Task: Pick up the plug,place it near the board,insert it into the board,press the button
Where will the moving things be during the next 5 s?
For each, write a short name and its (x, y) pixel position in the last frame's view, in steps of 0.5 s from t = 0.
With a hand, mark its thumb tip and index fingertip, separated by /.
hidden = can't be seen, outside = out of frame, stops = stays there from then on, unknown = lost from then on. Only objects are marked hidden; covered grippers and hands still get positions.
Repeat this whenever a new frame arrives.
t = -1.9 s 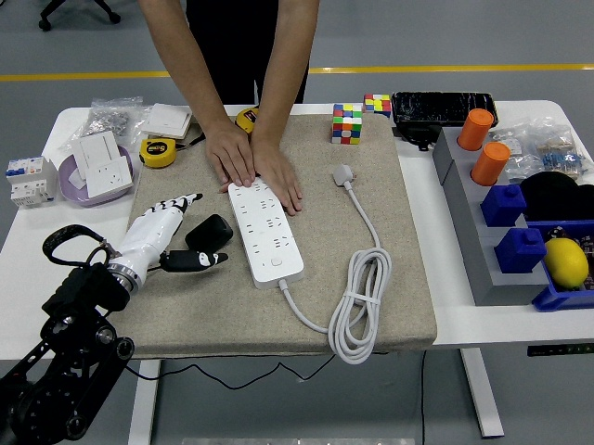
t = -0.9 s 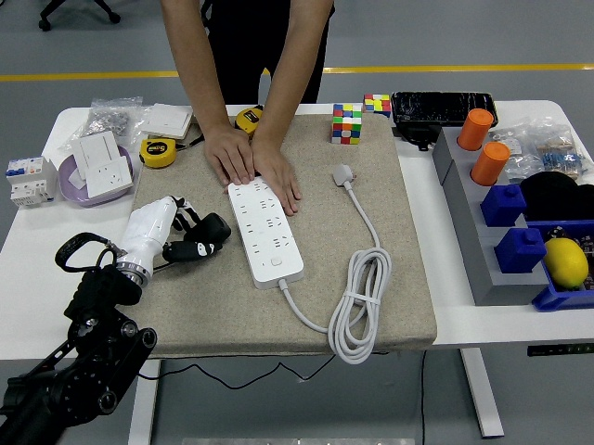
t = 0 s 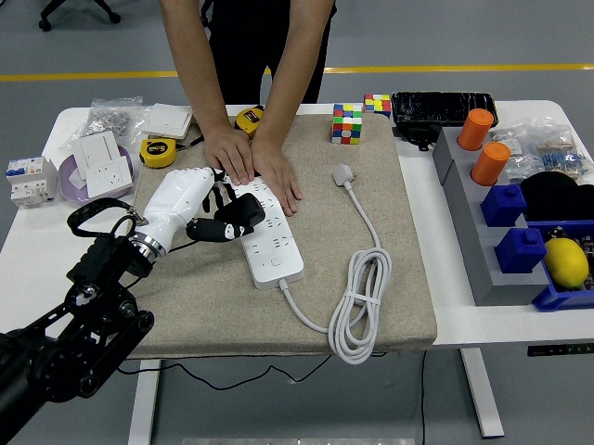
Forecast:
black power adapter plug: (240, 214) (238, 227) (233, 227) (231, 229) stops
white and black robot hand: (253, 229)/(236, 200) (249, 242)/(234, 211) (243, 242)/(229, 211) (241, 244)/(228, 214) (238, 246)/(225, 216) (239, 246)/(231, 213) (237, 244)/(233, 210) (236, 244)/(235, 208) (235, 245)/(241, 198) (239, 214)/(222, 163) (220, 196)/(196, 165)

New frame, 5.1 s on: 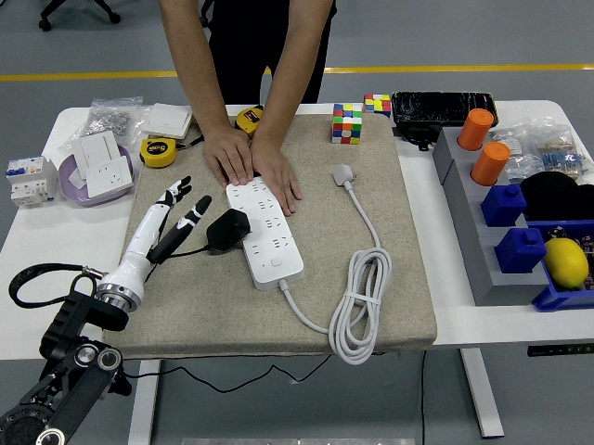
white and black robot hand: (210, 197)/(190, 177) (243, 238)/(226, 217) (270, 247)/(247, 215) (279, 253)/(258, 214) (291, 261)/(268, 215) (283, 247)/(259, 201) (270, 259)/(244, 216) (287, 265)/(263, 219) (291, 265)/(271, 215) (279, 286)/(275, 239) (268, 284)/(280, 257)

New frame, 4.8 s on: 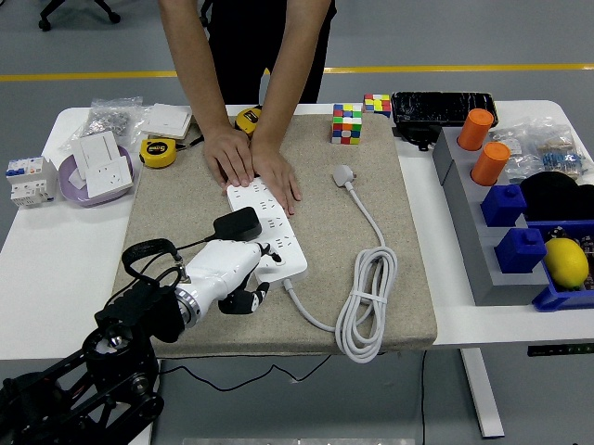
white and black robot hand: (267, 284)/(279, 260) (268, 284)/(282, 254) (268, 287)/(283, 256) (268, 291)/(283, 265) (269, 288)/(283, 264) (267, 286)/(281, 263) (270, 287)/(284, 265) (270, 286)/(284, 265) (268, 284)/(283, 263) (267, 264)/(281, 246) (245, 231)/(237, 198)

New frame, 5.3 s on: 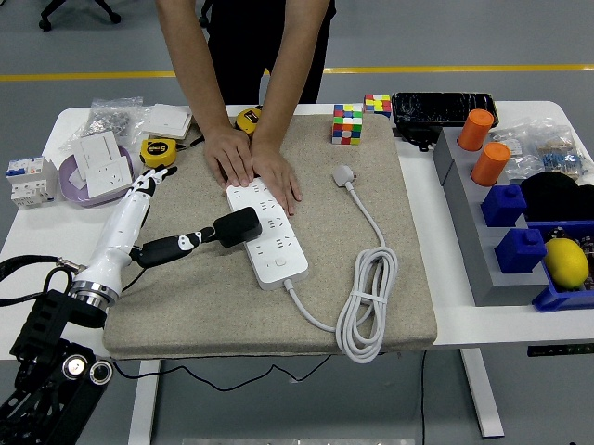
white and black robot hand: (214, 231)/(176, 169) (232, 244)/(197, 191) (254, 270)/(244, 227) (259, 287)/(268, 249) (269, 299)/(280, 257) (269, 302)/(281, 259) (271, 304)/(283, 261) (270, 305)/(283, 262) (278, 284)/(290, 240) (283, 254)/(283, 204) (283, 229)/(262, 169)

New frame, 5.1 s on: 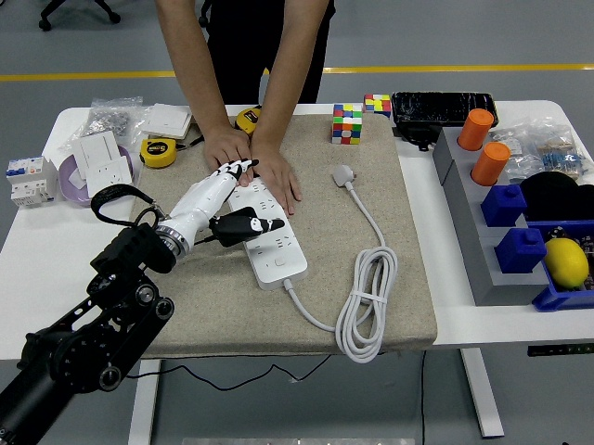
black power adapter plug: (238, 226) (238, 226) (238, 226) (237, 227) (229, 218) (197, 203) (183, 222) (180, 231) stops
white and black robot hand: (283, 223)/(258, 162) (270, 244)/(257, 191) (262, 245)/(247, 205) (257, 238)/(246, 210) (249, 227)/(237, 200) (218, 211)/(204, 181) (204, 229)/(190, 201) (193, 200)/(180, 177) (161, 164)/(151, 149) (61, 160)/(71, 158) (22, 169)/(66, 169)
human hand on the left: (251, 162)/(251, 181) (251, 162)/(251, 181) (251, 162)/(251, 181) (251, 162)/(251, 181) (250, 162)/(251, 181) (250, 162)/(251, 181) (250, 162)/(251, 181) (249, 161)/(250, 180) (238, 134)/(239, 151) (198, 27)/(201, 38) outside
human hand on the right: (223, 194)/(280, 208) (223, 194)/(280, 208) (223, 194)/(280, 208) (223, 194)/(280, 208) (223, 194)/(280, 209) (222, 194)/(279, 210) (222, 194)/(279, 210) (221, 193)/(279, 210) (231, 163)/(280, 177) (271, 42)/(280, 48) outside

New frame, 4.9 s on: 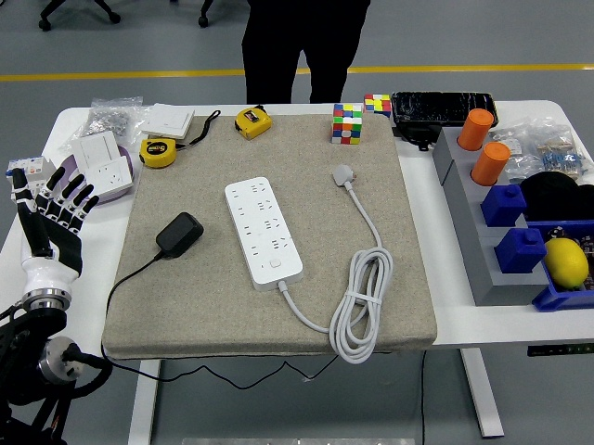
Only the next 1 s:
white and black robot hand: (18, 170)/(63, 169) (40, 165)/(77, 168) (82, 156)/(97, 159)

